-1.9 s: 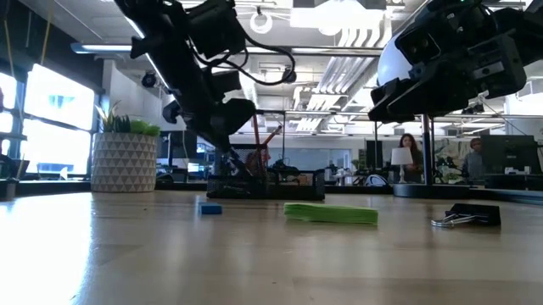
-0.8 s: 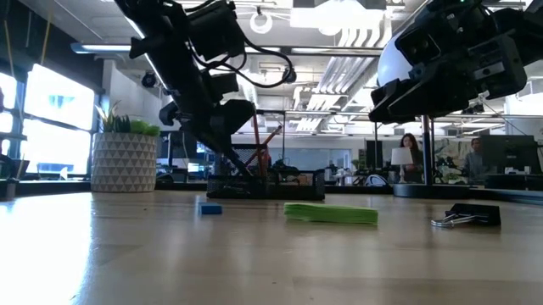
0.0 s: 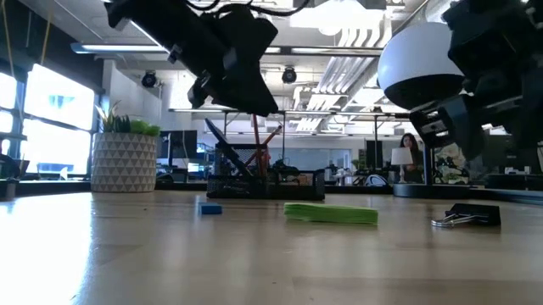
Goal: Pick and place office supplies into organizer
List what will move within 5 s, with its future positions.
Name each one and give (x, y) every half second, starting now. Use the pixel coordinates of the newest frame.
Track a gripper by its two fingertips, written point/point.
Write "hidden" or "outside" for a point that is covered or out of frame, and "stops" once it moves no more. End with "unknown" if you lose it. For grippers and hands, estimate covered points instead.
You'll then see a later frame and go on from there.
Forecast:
black binder clip: (468, 215) (468, 215) (465, 208) (457, 191) (450, 175) (394, 87) (371, 51) (373, 50) (373, 50) (365, 53) (349, 67)
robot's left gripper: (269, 114)/(276, 111) (269, 106)/(274, 103) (269, 107)/(274, 104) (269, 108)/(273, 105) (272, 107)/(276, 104) (306, 9)/(307, 8) (317, 12)/(321, 27) (351, 31)/(357, 48) (358, 37)/(361, 44) (361, 40)/(361, 41) (331, 41)/(331, 42)
robot's right gripper: (514, 147)/(470, 157) (514, 189)/(449, 190) (515, 223)/(449, 219) (497, 221)/(460, 219) (468, 185)/(435, 187) (393, 75)/(375, 88) (394, 52)/(377, 72) (395, 51)/(377, 71) (401, 51)/(382, 72) (401, 53)/(382, 73) (390, 88)/(371, 106)

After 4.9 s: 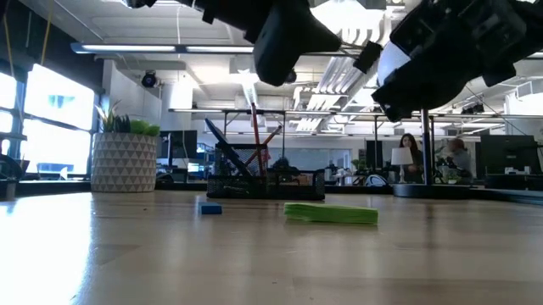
black binder clip: (358, 56) (311, 110) (279, 142) (269, 140) (258, 147) (247, 160) (249, 169) hidden hidden hidden hidden
robot's left gripper: (341, 43)/(341, 43) (281, 107)/(281, 107) (260, 120)/(260, 120) (251, 128)/(251, 128) (240, 146)/(240, 146) (233, 153)/(233, 153) (231, 154)/(235, 153) (243, 146)/(247, 143) (229, 127)/(224, 126) (235, 157)/(217, 161) (223, 184)/(197, 194)
robot's right gripper: (394, 76)/(374, 96) (385, 106)/(368, 120) (387, 109)/(369, 122) (361, 78)/(348, 90) (353, 80)/(343, 90) (355, 87)/(345, 96) (354, 88)/(345, 96) (356, 94)/(347, 101) (364, 102)/(351, 107) (366, 100)/(352, 105) (344, 80)/(337, 87)

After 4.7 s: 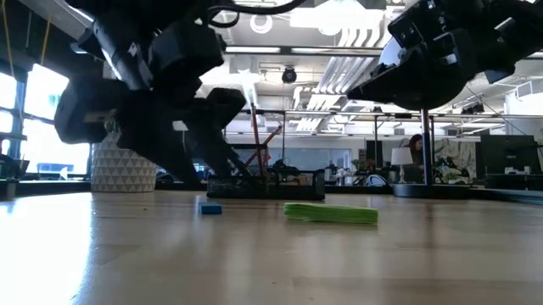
blue eraser: (210, 208) (211, 208) (212, 208) (212, 208) (221, 208) (229, 207) (236, 207) (236, 207) (239, 203) stops
robot's left gripper: (228, 173)/(202, 180) (218, 188)/(190, 196) (221, 202)/(190, 212) (212, 206)/(207, 207) (244, 169)/(243, 169) (239, 158)/(235, 158) (254, 193)/(220, 196) (243, 203)/(227, 205) (241, 206)/(228, 208) (249, 197)/(232, 200) (251, 207)/(227, 210)
robot's right gripper: (362, 94)/(348, 99) (346, 96)/(340, 101) (357, 116)/(349, 121) stops

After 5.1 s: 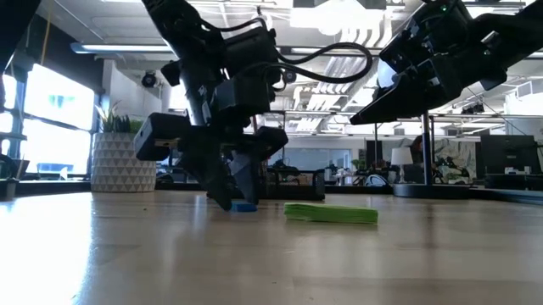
blue eraser: (241, 207) (238, 207) (242, 178) (245, 169) (242, 166) (256, 174) hidden hidden hidden hidden hidden
red pencil: (258, 147) (258, 147) (256, 147) (253, 148) (250, 149) hidden hidden hidden hidden hidden (227, 150)
robot's left gripper: (251, 207)/(227, 210) (240, 206)/(232, 207) (247, 163)/(244, 164) (241, 159)/(240, 160) (238, 159)/(237, 159) (257, 155)/(256, 155) (261, 165)/(261, 165) (256, 182)/(255, 183) (260, 171)/(260, 172) (256, 182)/(257, 183) (257, 164)/(257, 164)

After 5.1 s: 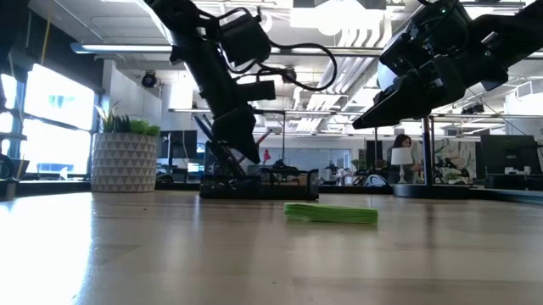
robot's left gripper: (256, 162)/(256, 163) (251, 184)/(251, 185) (245, 162)/(245, 162) (250, 162)/(250, 163) (246, 167)/(244, 171) (239, 173)/(237, 178) (231, 147)/(230, 148) (199, 182)/(199, 182) (203, 179)/(202, 179) (204, 178)/(203, 178) (220, 143)/(220, 143)
robot's right gripper: (363, 122)/(354, 127) (364, 123)/(354, 128) (364, 123)/(354, 128) (364, 122)/(355, 128) (365, 123)/(355, 129) (365, 124)/(356, 130) (365, 123)/(355, 129) (365, 123)/(355, 129) (365, 123)/(355, 129) (364, 123)/(355, 129) (376, 117)/(363, 130)

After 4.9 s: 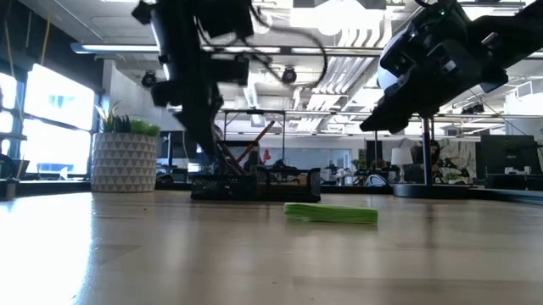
robot's left gripper: (210, 160)/(210, 160) (248, 82)/(248, 82) (263, 68)/(263, 68) (241, 82)/(241, 82) (237, 92)/(237, 92) (236, 95)/(236, 95) stops
robot's right gripper: (374, 116)/(362, 128) (369, 124)/(356, 137) (367, 165)/(354, 175) (327, 185)/(320, 190) (310, 207)/(306, 207) (307, 206)/(307, 206) (309, 196)/(306, 198) (311, 189)/(307, 191) (313, 188)/(309, 192) (307, 199)/(303, 201) (309, 213)/(305, 215)

